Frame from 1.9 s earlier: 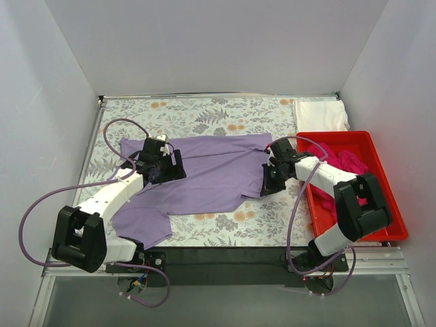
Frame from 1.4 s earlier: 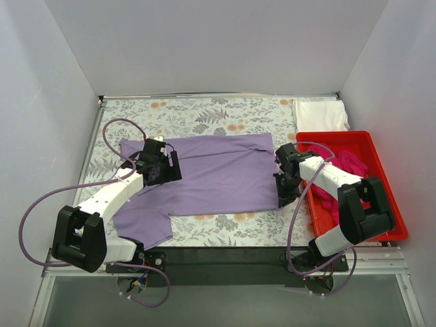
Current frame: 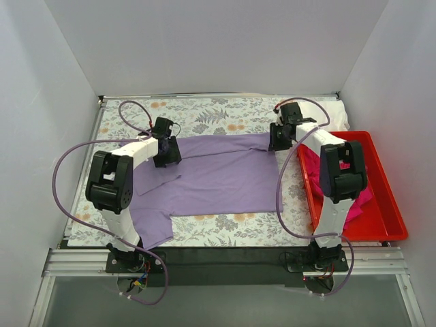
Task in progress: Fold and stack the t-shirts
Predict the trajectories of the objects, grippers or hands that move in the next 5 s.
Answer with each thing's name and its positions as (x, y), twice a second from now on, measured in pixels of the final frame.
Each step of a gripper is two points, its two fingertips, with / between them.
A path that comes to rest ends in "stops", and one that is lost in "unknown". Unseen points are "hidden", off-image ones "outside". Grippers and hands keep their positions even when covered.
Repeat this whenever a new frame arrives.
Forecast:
purple t-shirt: (195, 183) (195, 183) (195, 183) (195, 183) (195, 183) (195, 183) (195, 183) (194, 178) (193, 172) stops
robot's left gripper: (165, 166)/(177, 162) (165, 166)/(170, 165) (162, 169)/(172, 166) (164, 164)/(176, 161) (165, 169)/(168, 168) (158, 162)/(173, 157) (149, 155)/(162, 148) (148, 155)/(161, 148) (151, 144)/(164, 137) (148, 140)/(162, 132) (145, 142)/(159, 134)
robot's right gripper: (269, 150)/(275, 150) (273, 152)/(274, 152) (272, 152)/(276, 152) (271, 150)/(274, 150) (273, 151)/(275, 150) (268, 128)/(274, 128) (266, 137)/(273, 136) (272, 133)/(273, 133) (272, 128)/(275, 128) (273, 120)/(277, 120) (265, 139)/(268, 139)

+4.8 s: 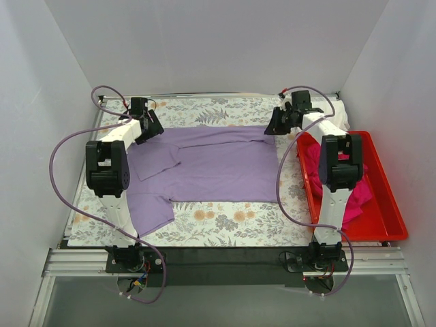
robot's left gripper: (146, 141)/(159, 133) (144, 145)/(158, 138) (144, 145)/(158, 137) (114, 171)/(129, 156) (115, 194)/(128, 181) (117, 199)/(128, 188) (120, 195)/(122, 192) stops
robot's right gripper: (265, 132)/(268, 133) (269, 142)/(272, 143) (271, 140)/(275, 141) (270, 153)/(281, 153) (274, 182)/(287, 181) (275, 185)/(287, 184) (271, 189)/(283, 187) (273, 203)/(283, 202) (274, 205)/(285, 203) (275, 201)/(280, 200) (271, 201)/(278, 199)

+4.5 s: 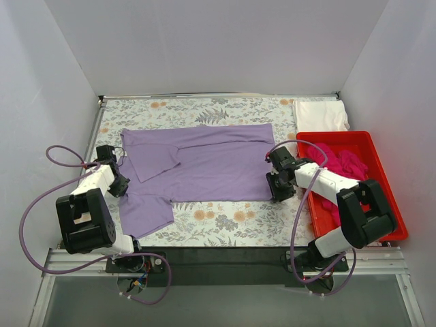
purple t-shirt: (193, 171) (192, 170) (191, 168) (190, 164) (190, 161) (191, 159) (191, 157) (191, 157) (191, 157) (192, 157) (194, 154)
robot's left gripper: (122, 195)/(123, 193) (121, 195)/(123, 193) (116, 180)/(118, 178) (118, 173)/(120, 171) (120, 171)/(121, 169) (122, 166)/(123, 164) (123, 164)/(125, 163) (125, 162)/(127, 160) (118, 175)/(132, 161) (127, 199)/(139, 186) (135, 196)/(137, 194)
robot's right gripper: (273, 201)/(280, 200) (274, 200)/(276, 199) (274, 183)/(275, 183) (272, 173)/(273, 173) (275, 161)/(276, 161) (274, 154)/(275, 154) (275, 150)/(276, 150) (274, 153)/(275, 153) (269, 153)/(280, 153) (263, 165)/(274, 164) (263, 168)/(275, 167)

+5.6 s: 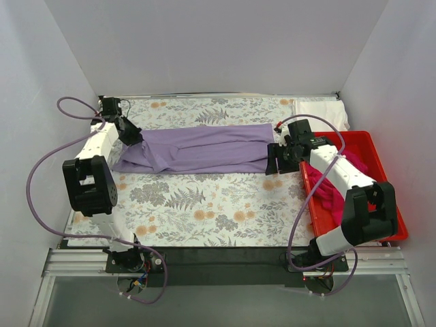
robot's left gripper: (142, 141)/(143, 139) (150, 126)/(151, 124) (153, 124)/(154, 123) (151, 124)/(152, 122) (149, 140)/(159, 128) (183, 160)/(190, 157) (191, 169)/(197, 167) (195, 159)/(201, 157) (194, 145)/(204, 141) (135, 152)/(144, 144) (124, 170)/(131, 164)
robot's right gripper: (267, 173)/(279, 172) (268, 174)/(280, 173) (268, 176)/(281, 175) (269, 174)/(281, 173) (265, 162)/(274, 161) (262, 162)/(267, 162) (260, 162)/(265, 162) (259, 155)/(264, 155) (262, 143)/(268, 144) (262, 156)/(269, 158) (263, 166)/(270, 168)

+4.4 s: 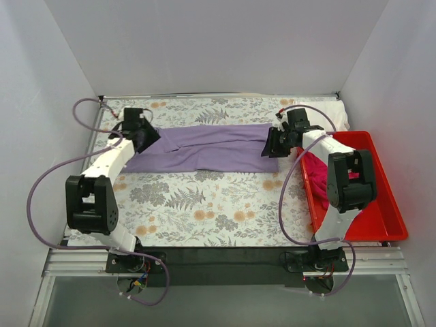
purple t-shirt: (197, 150) (197, 150) (197, 156) (199, 165) stops
robot's left gripper: (149, 146)/(159, 138) (125, 169)/(132, 163) (119, 171)/(125, 164) (114, 182)/(123, 173) (142, 158)/(152, 146) (162, 164)/(170, 157) (165, 168)/(171, 162) (170, 158)/(172, 156) (180, 155)/(182, 153) (185, 153)/(191, 151) (170, 138)/(180, 132)
robot's right gripper: (262, 154)/(269, 156) (262, 161)/(269, 163) (266, 171)/(273, 172) (273, 190)/(281, 192) (273, 175)/(284, 176) (271, 181)/(282, 182) (271, 183)/(281, 183) (271, 182)/(281, 182) (271, 184)/(281, 185) stops

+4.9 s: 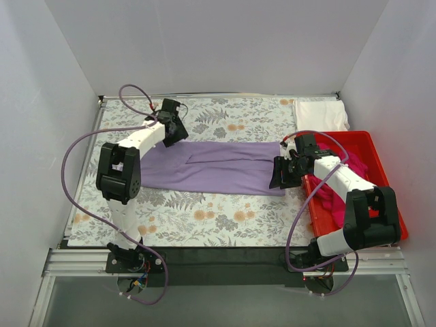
purple t-shirt: (201, 167) (201, 166) (201, 166) (201, 166) (201, 166) (201, 166) (201, 167) (201, 167) (201, 167) (200, 166) (189, 176)
robot's left gripper: (173, 144)/(183, 138) (164, 133)/(171, 129) (161, 136)/(169, 132) (163, 136)/(165, 135) (163, 135)/(165, 134) (150, 138)/(152, 136) (141, 158)/(143, 156) (131, 159)/(142, 146) (139, 163)/(151, 151) (139, 162)/(151, 151) (135, 137)/(149, 129)
robot's right gripper: (270, 186)/(280, 187) (270, 188)/(279, 188) (270, 190)/(279, 190) (269, 190)/(279, 190) (269, 190)/(279, 190) (269, 190)/(278, 190) (268, 190)/(277, 190) (267, 190)/(276, 190) (261, 186)/(270, 185) (261, 192)/(270, 190) (225, 236)/(232, 229)

